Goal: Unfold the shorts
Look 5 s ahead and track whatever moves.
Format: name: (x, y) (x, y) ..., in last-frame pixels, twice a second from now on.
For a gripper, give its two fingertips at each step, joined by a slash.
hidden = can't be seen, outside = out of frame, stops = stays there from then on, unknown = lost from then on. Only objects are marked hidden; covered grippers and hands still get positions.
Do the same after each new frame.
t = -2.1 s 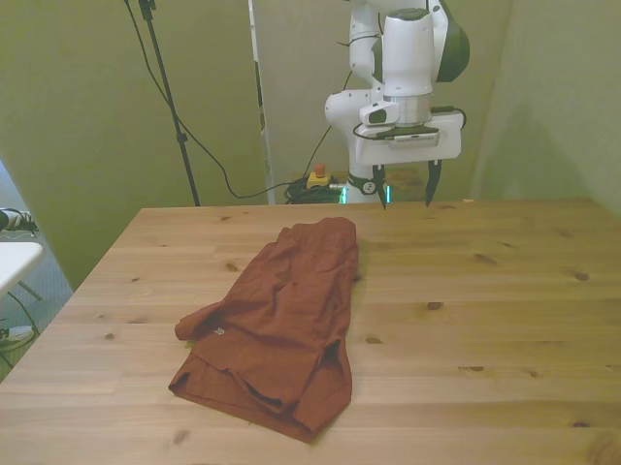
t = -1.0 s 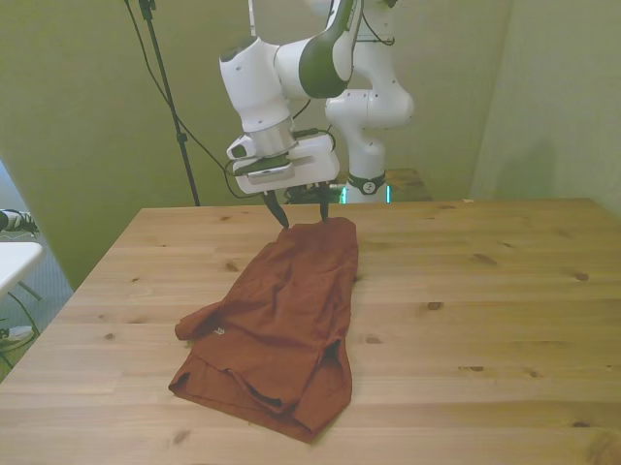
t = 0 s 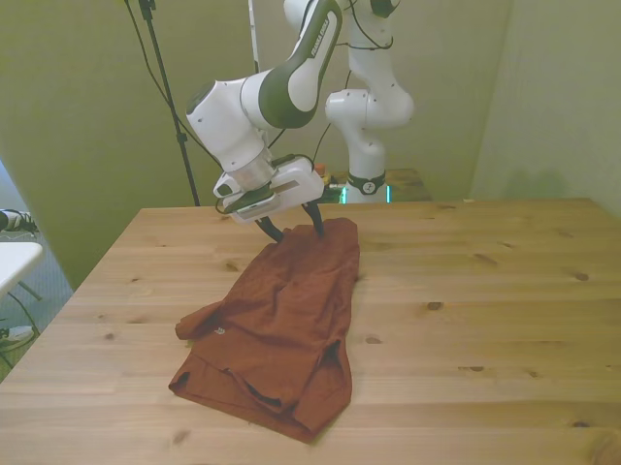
rust-red shorts: (284, 330) (285, 331) (286, 331) (287, 332) (288, 332) (291, 332) (298, 331) (308, 329) (319, 328) stops
gripper: (288, 242)/(320, 233) (293, 241)/(317, 234) (296, 238)/(308, 234) (300, 232)/(300, 231) (319, 228)/(319, 228) (373, 228)/(373, 228) (418, 227)/(418, 227) (456, 239)/(456, 239) (468, 241)/(473, 239) (379, 263)/(404, 258) (283, 254)/(319, 263)

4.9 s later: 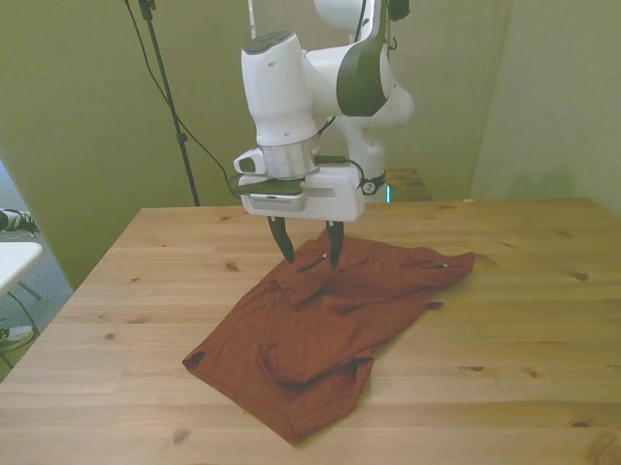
rust-red shorts: (319, 328) (319, 328) (319, 328) (319, 328) (320, 328) (321, 327) (325, 327) (338, 332) (350, 337) (359, 341) (363, 343)
gripper: (295, 258)/(330, 263) (271, 265)/(303, 281) (275, 278)/(307, 294) (284, 282)/(307, 293) (293, 286)/(300, 289) (324, 280)/(324, 280) (379, 304)/(379, 304) (456, 327)/(456, 327) (500, 330)/(500, 330) (520, 330)/(523, 330) (478, 324)/(514, 327)

